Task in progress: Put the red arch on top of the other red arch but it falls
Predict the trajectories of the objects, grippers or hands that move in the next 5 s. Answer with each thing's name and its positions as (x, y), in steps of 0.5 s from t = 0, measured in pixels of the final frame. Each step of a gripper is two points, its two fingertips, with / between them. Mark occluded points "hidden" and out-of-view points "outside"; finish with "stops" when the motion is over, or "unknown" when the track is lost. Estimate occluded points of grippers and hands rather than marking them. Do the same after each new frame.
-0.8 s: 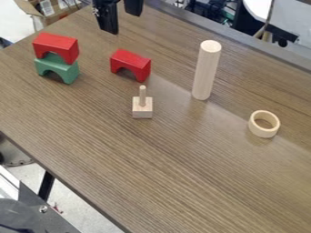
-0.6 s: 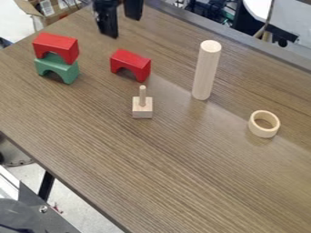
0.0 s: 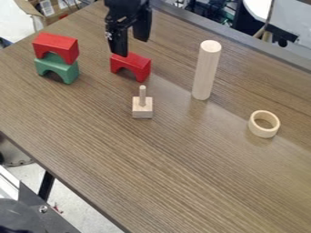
red arch block: (131, 64) (131, 64) hidden hidden hidden hidden hidden (43, 5) (48, 16) (52, 22) (72, 63)
black robot gripper: (120, 54)/(140, 39) (127, 61)/(147, 47) outside outside outside outside outside (49, 16)/(57, 4) (53, 27)/(62, 14) (56, 33)/(66, 19) (57, 31)/(68, 18)

